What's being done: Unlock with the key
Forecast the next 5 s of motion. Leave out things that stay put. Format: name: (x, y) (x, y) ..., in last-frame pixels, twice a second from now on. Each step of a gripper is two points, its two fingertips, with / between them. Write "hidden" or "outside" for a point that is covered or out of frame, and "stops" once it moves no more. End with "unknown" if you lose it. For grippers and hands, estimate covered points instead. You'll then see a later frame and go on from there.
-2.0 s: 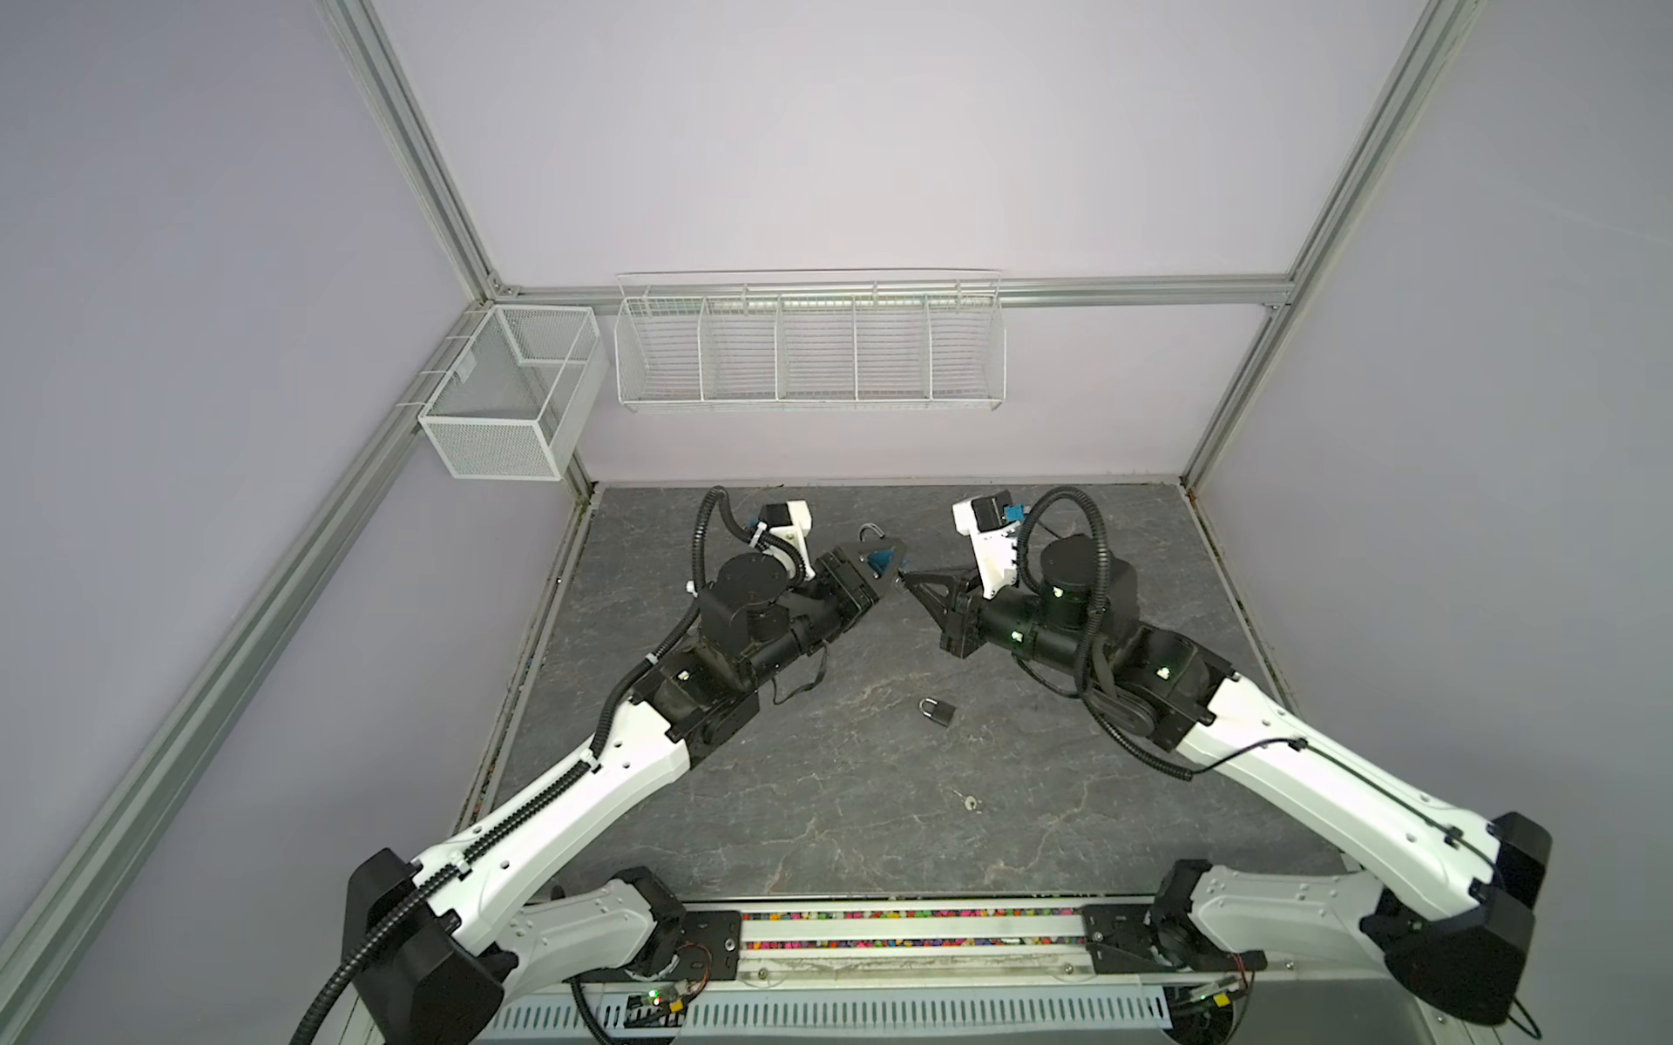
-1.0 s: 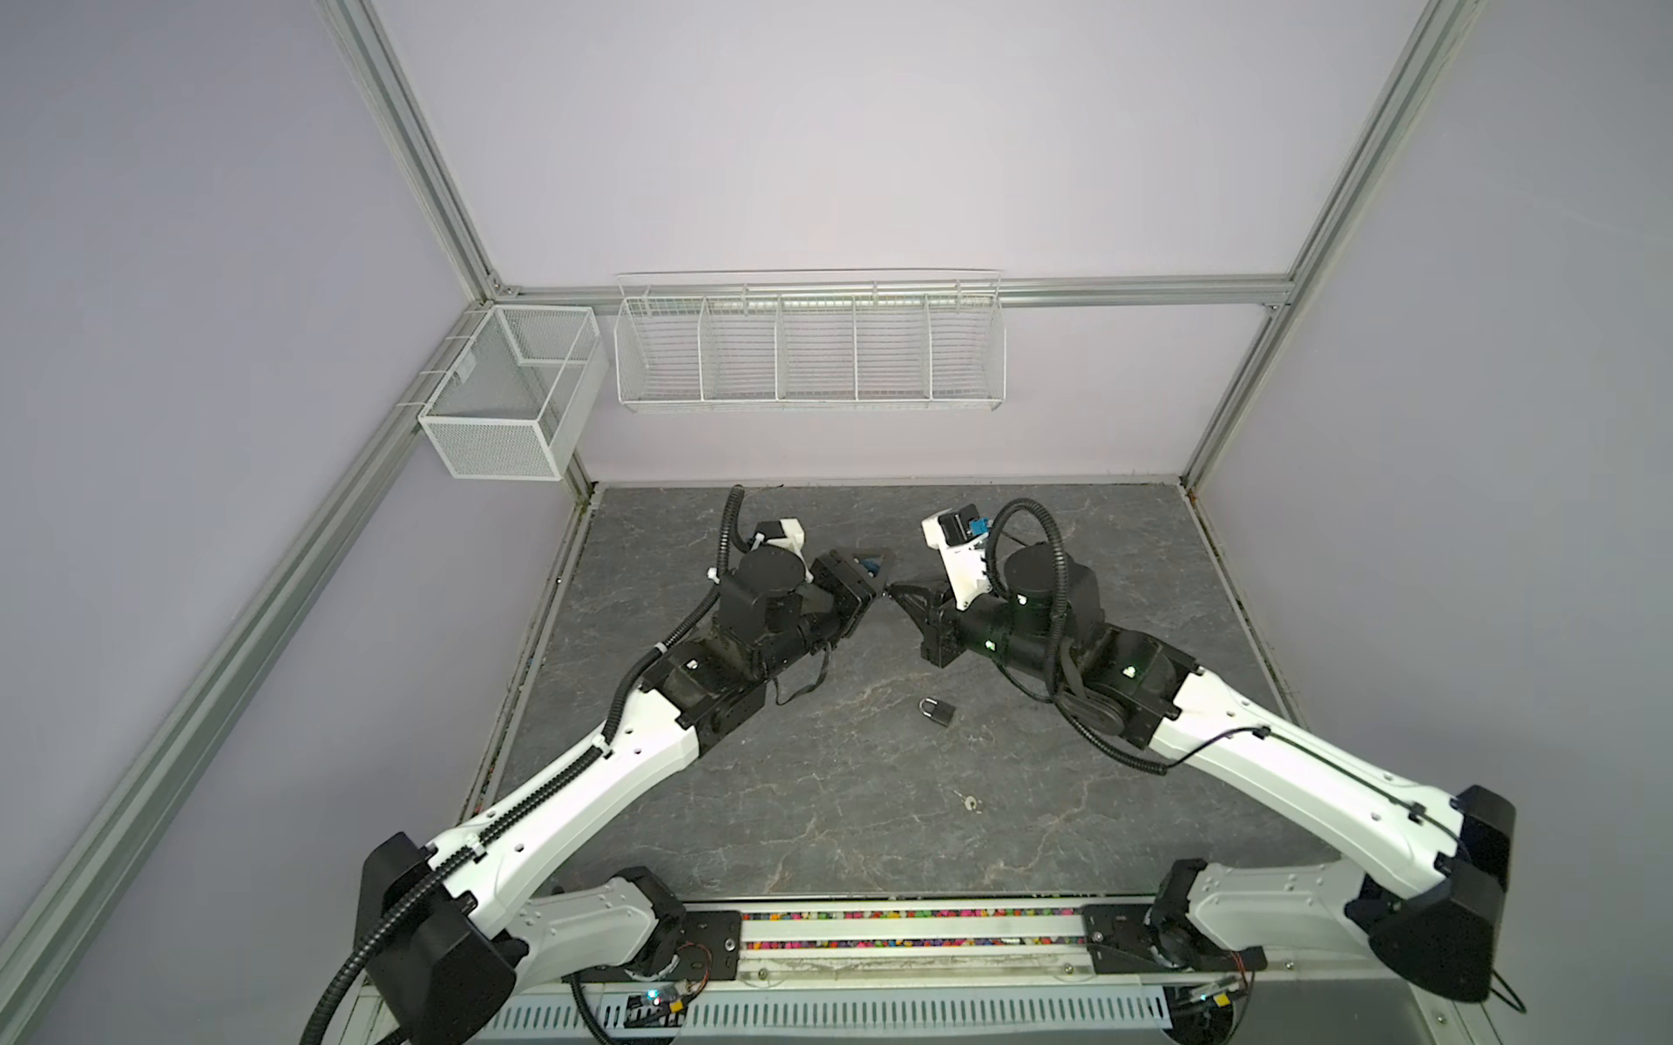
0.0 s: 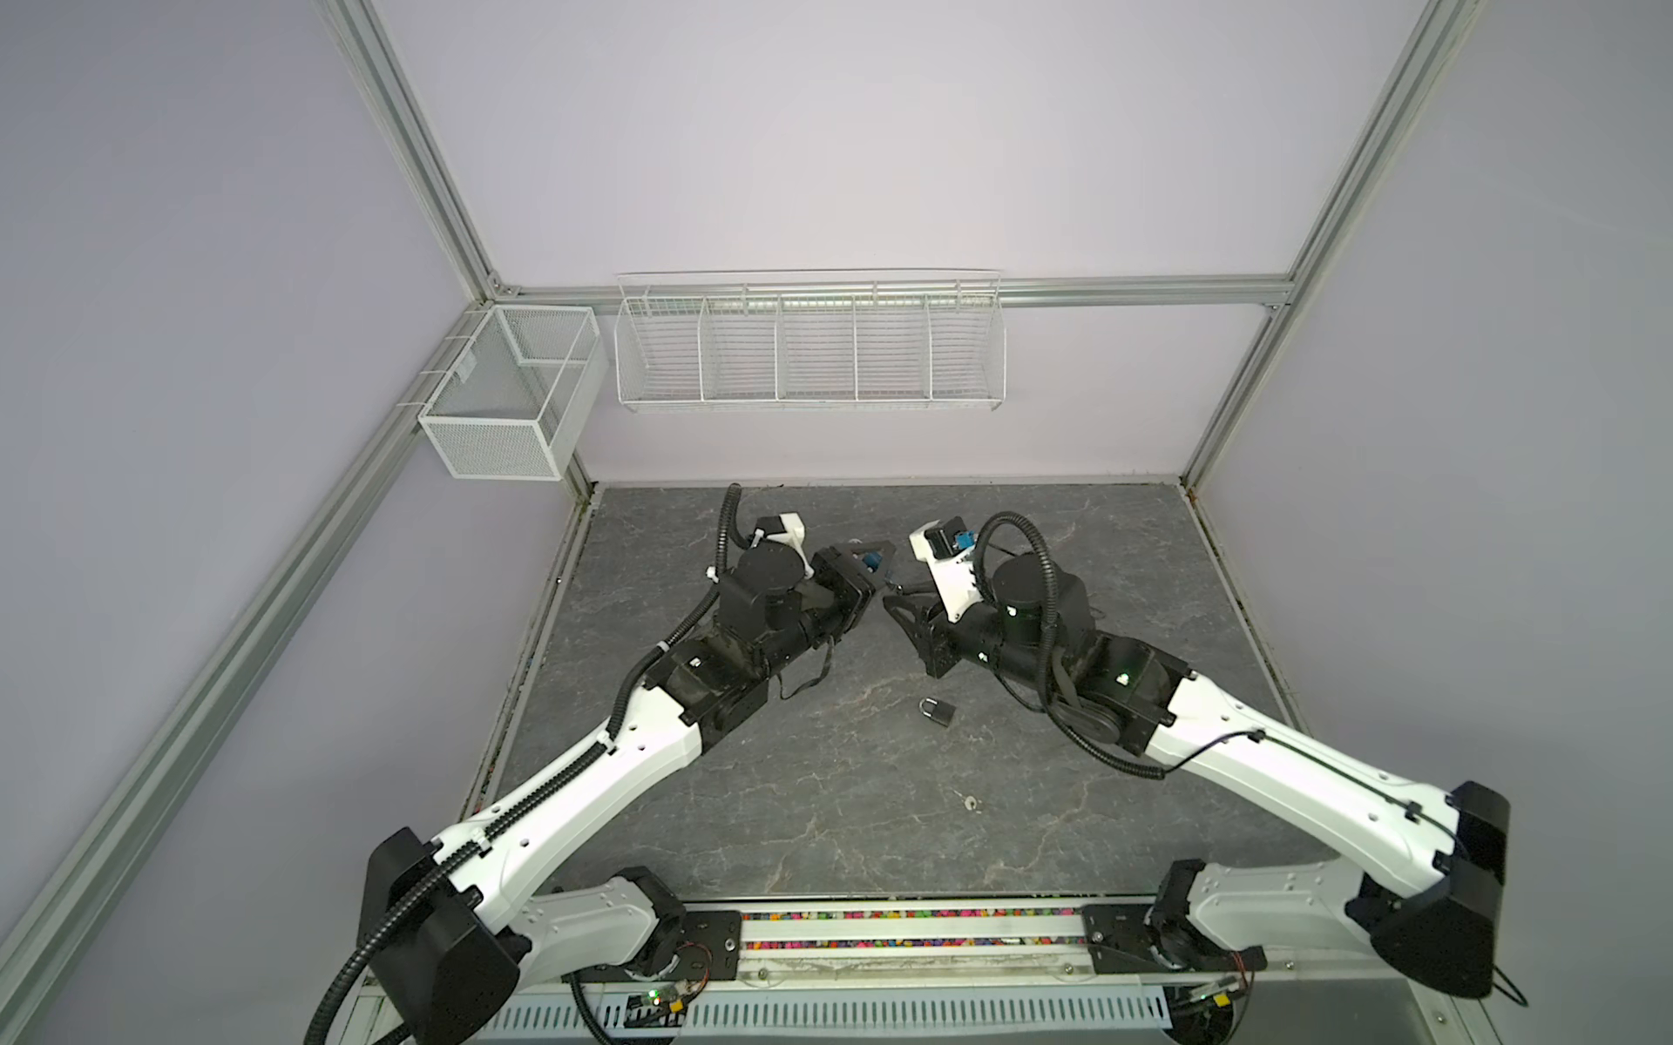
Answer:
blue padlock: (870, 559) (870, 559) (870, 556) (870, 554) (871, 547) (877, 538) (878, 527) (878, 522) (881, 536) (873, 567) (895, 590)
small silver key: (884, 583) (884, 582) (886, 580) (886, 578) (890, 571) (898, 561) (901, 555) (902, 551) (897, 564) hidden hidden
robot's left gripper: (880, 568)/(890, 549) (880, 566)/(890, 547) (881, 566)/(891, 547) (882, 565)/(892, 547) (884, 557)/(895, 539) (893, 546)/(904, 529) (901, 534)/(911, 520) (898, 526)/(908, 515) (890, 531)/(908, 527) (875, 565)/(898, 574) (894, 579)/(918, 596)
robot's right gripper: (883, 602)/(896, 593) (885, 604)/(898, 595) (890, 599)/(898, 593) (894, 595)/(897, 593) (896, 585)/(898, 584) (900, 575)/(903, 574) (904, 570)/(905, 569) (900, 566)/(902, 566) (912, 576)/(936, 564) (939, 571)/(995, 551) (893, 572)/(962, 554)

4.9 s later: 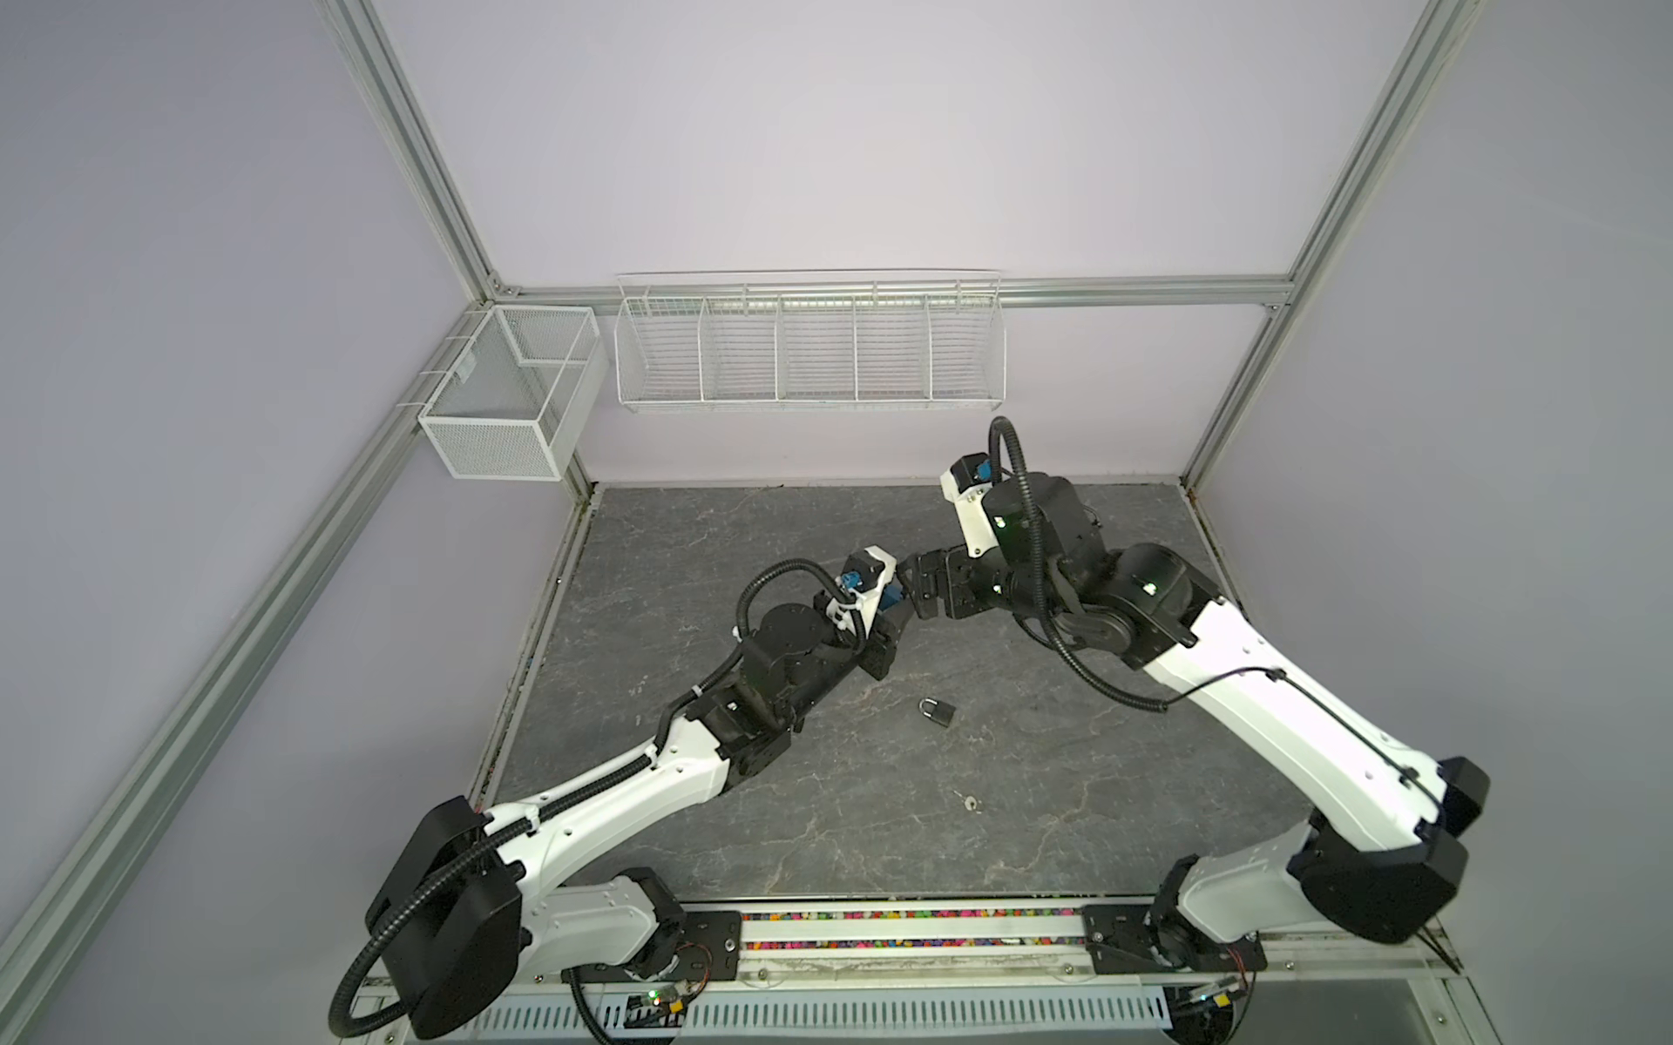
blue padlock: (894, 590) (897, 590) (893, 594) (891, 599) (893, 609) (892, 611) (890, 606) (886, 604) (882, 606) (852, 604) hidden
robot's left gripper: (893, 578)/(916, 594) (893, 578)/(917, 594) (885, 580)/(909, 595) (885, 587)/(909, 603) (890, 596)/(913, 614) (888, 592)/(911, 609) (887, 591)/(910, 607) (886, 593)/(909, 608) (876, 595)/(900, 608) (846, 602)/(871, 608) (806, 672)/(830, 671)
robot's right gripper: (899, 571)/(966, 552) (889, 564)/(960, 548) (890, 563)/(962, 547) (914, 565)/(988, 547) (928, 563)/(995, 544) (922, 598)/(982, 577) (922, 595)/(980, 573) (924, 593)/(982, 573) (923, 597)/(980, 578) (922, 612)/(977, 592) (913, 649)/(967, 643)

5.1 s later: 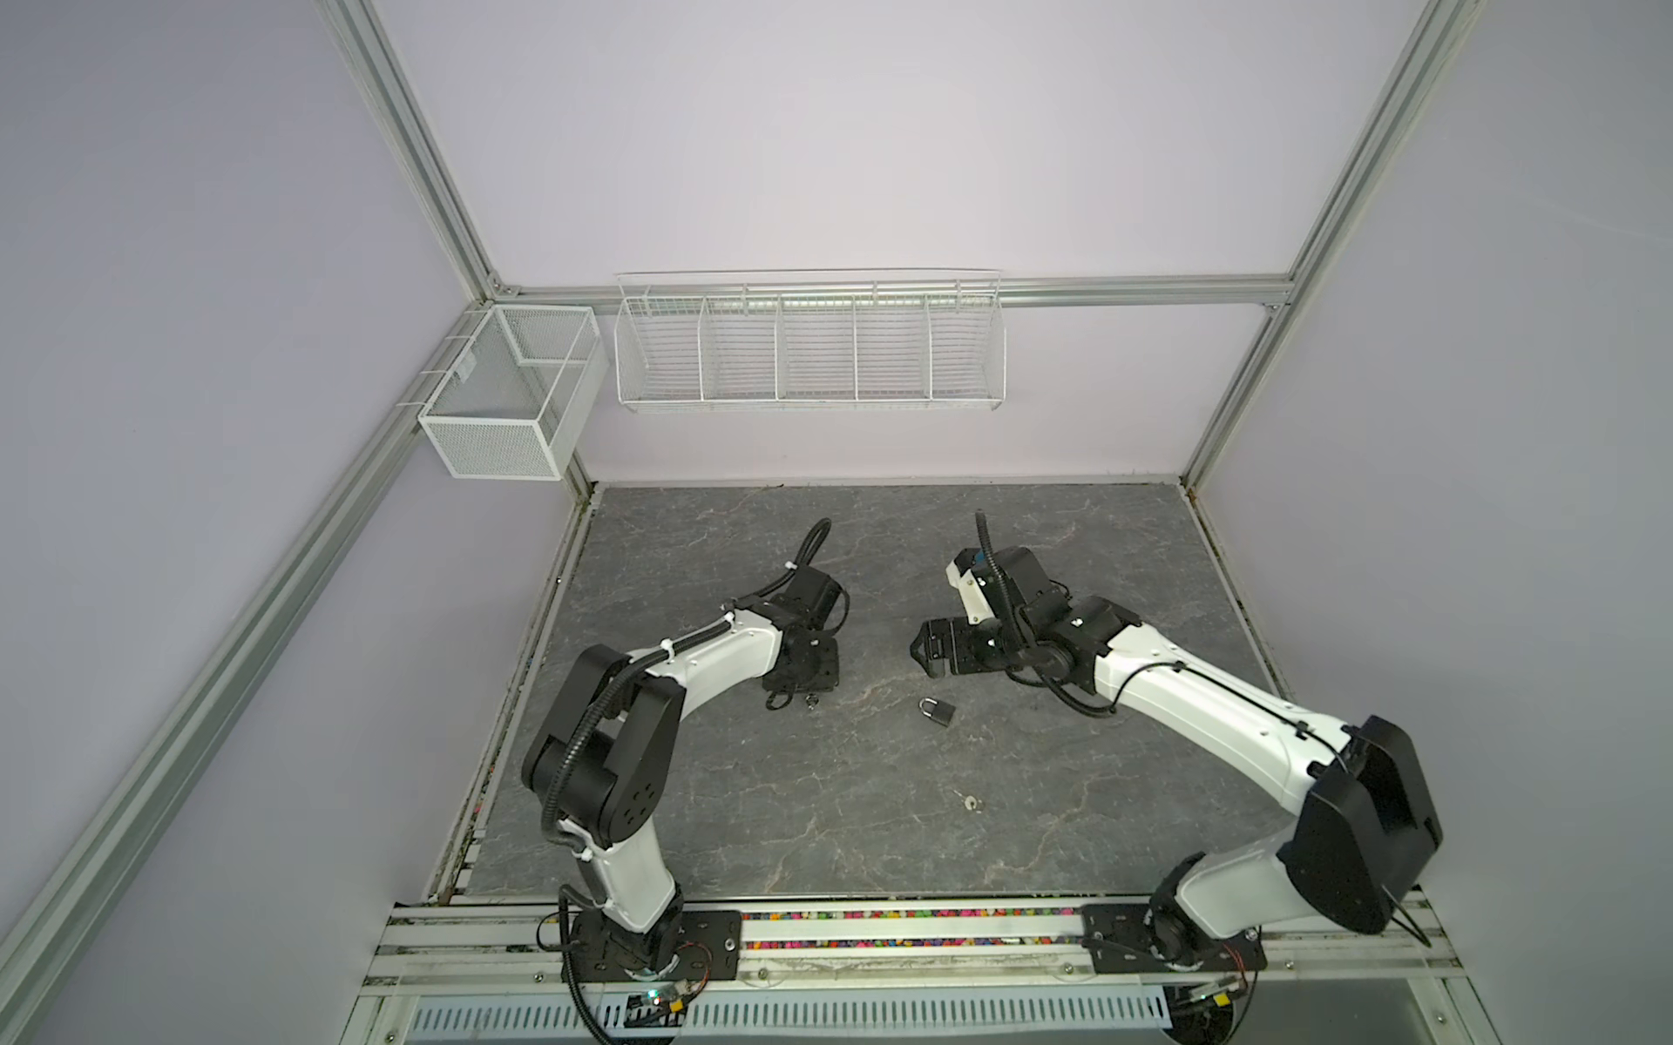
robot's left gripper: (803, 682)/(826, 680) (803, 686)/(826, 684) (797, 688)/(826, 685) (788, 673)/(826, 668) (824, 680)/(862, 674) (824, 692)/(859, 684) (817, 689)/(852, 682) (811, 686)/(845, 677) (806, 691)/(838, 680) (792, 691)/(824, 678) (780, 695)/(812, 682)
robot's right gripper: (912, 651)/(967, 646) (911, 649)/(965, 644) (912, 649)/(967, 645) (933, 660)/(990, 654) (962, 734)/(1024, 723) (960, 801)/(996, 793) (944, 815)/(980, 806) (909, 809)/(948, 797) (925, 825)/(961, 804) (924, 815)/(946, 801) (931, 810)/(944, 803)

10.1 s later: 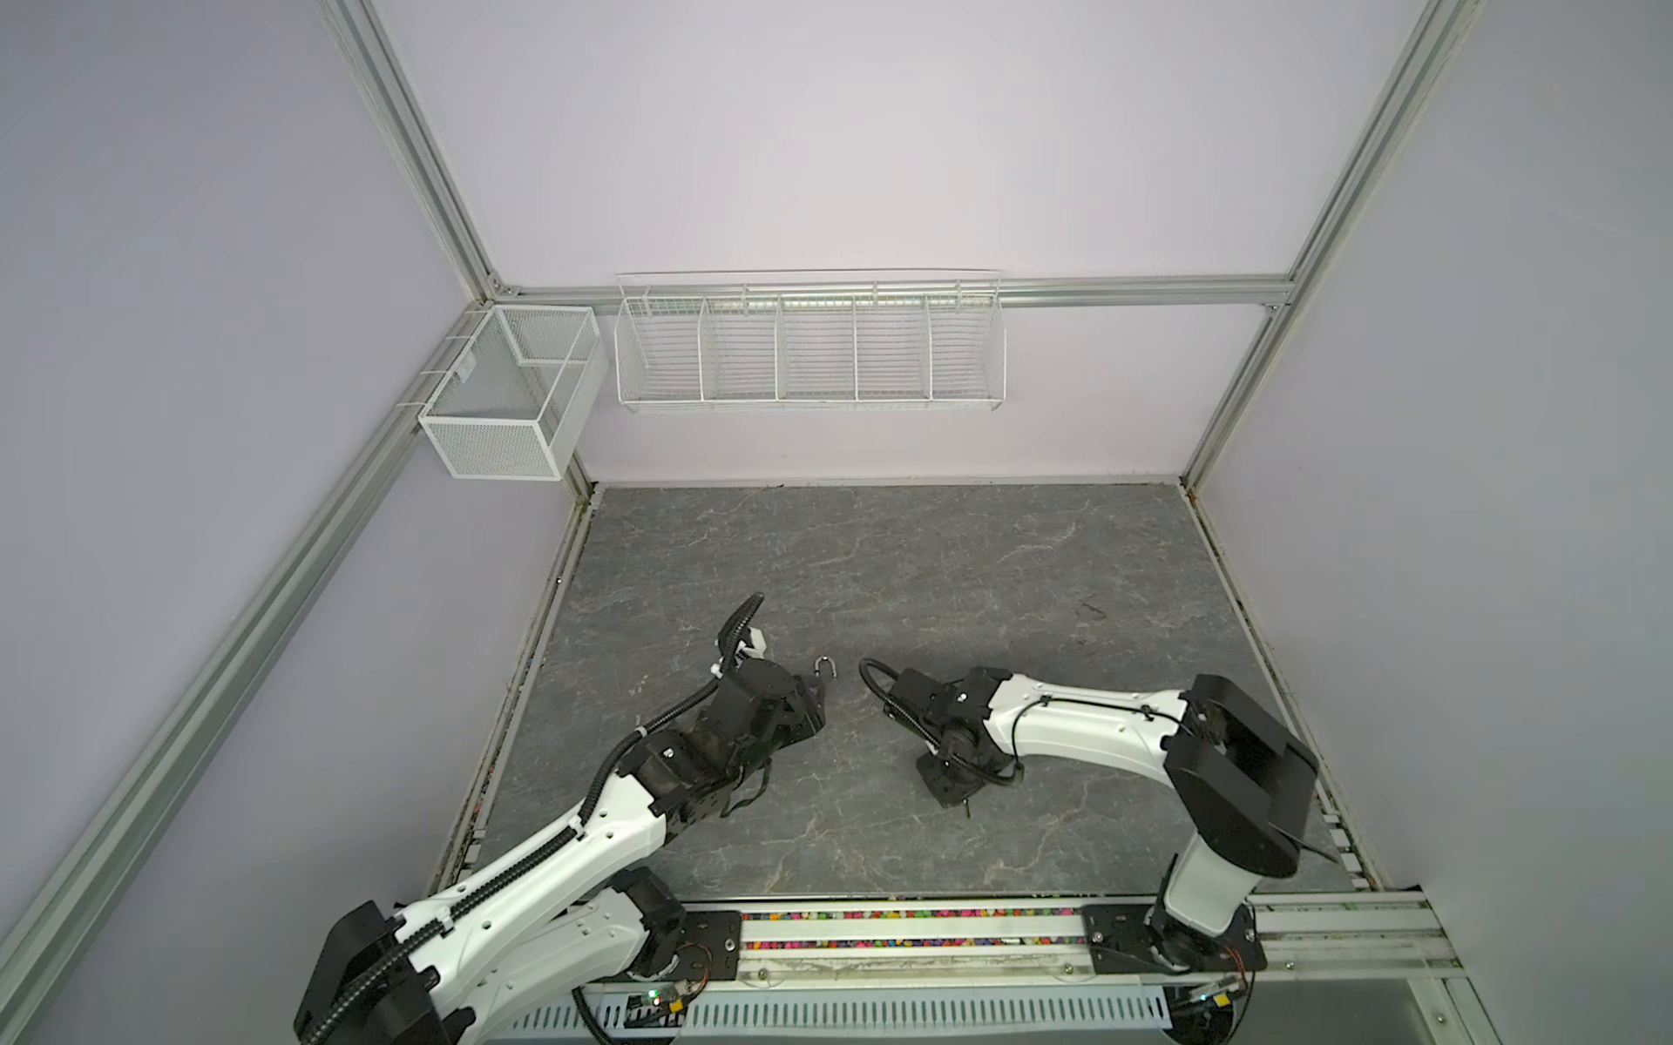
small silver key: (967, 807) (967, 807) (967, 807) (967, 807) hidden hidden hidden hidden (938, 591) stops
robot's left gripper: (788, 700)/(820, 686) (788, 699)/(821, 685) (791, 697)/(823, 683) (811, 694)/(843, 682) (809, 690)/(843, 680) (851, 620)/(885, 634) (891, 588)/(917, 584) (922, 618)/(924, 581) (946, 616)/(940, 578) (939, 598)/(931, 571) (932, 597)/(928, 583)
robot's right gripper: (951, 788)/(963, 780) (949, 788)/(965, 778) (951, 789)/(964, 782) (959, 784)/(965, 781) (959, 761)/(962, 760) (967, 645)/(970, 645) (984, 604)/(987, 604) (947, 593)/(949, 592) stops

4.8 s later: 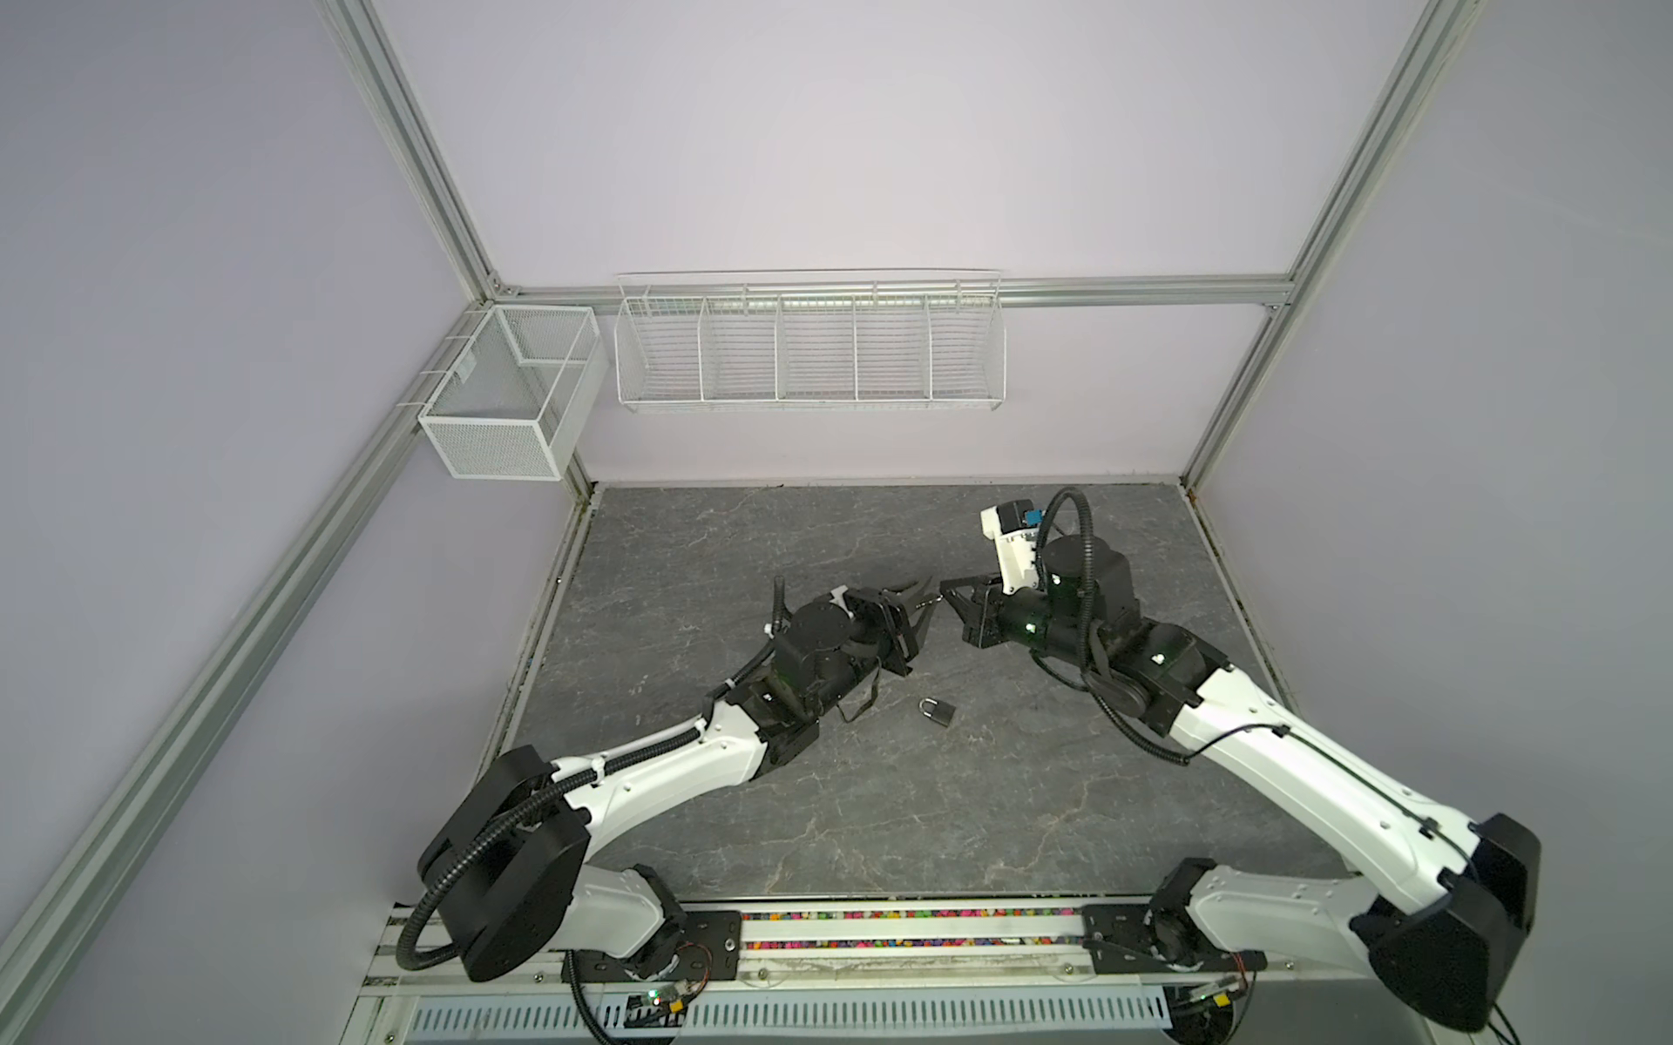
small silver key: (936, 596) (938, 596) (936, 598) (933, 596) (919, 571) (940, 515) (957, 511) (973, 516) (988, 521) (986, 534) (996, 549)
robot's left gripper: (935, 596)/(929, 579) (931, 592)/(928, 584) (930, 592)/(928, 586) (930, 585)/(930, 583) (913, 564)/(913, 562) (934, 480)/(935, 479) (985, 483)/(986, 483) (993, 490)/(994, 490) (992, 486)/(993, 487) (973, 479)/(994, 483) (904, 575)/(938, 555)
robot's right gripper: (940, 586)/(943, 586) (942, 585)/(944, 585) (941, 589)/(943, 588) (940, 592)/(942, 591) (937, 603)/(958, 595) (973, 573)/(988, 567) (981, 540)/(982, 530) (982, 534)/(982, 528) (983, 530)/(983, 529) (983, 537)/(983, 536) (1020, 584)/(1022, 585)

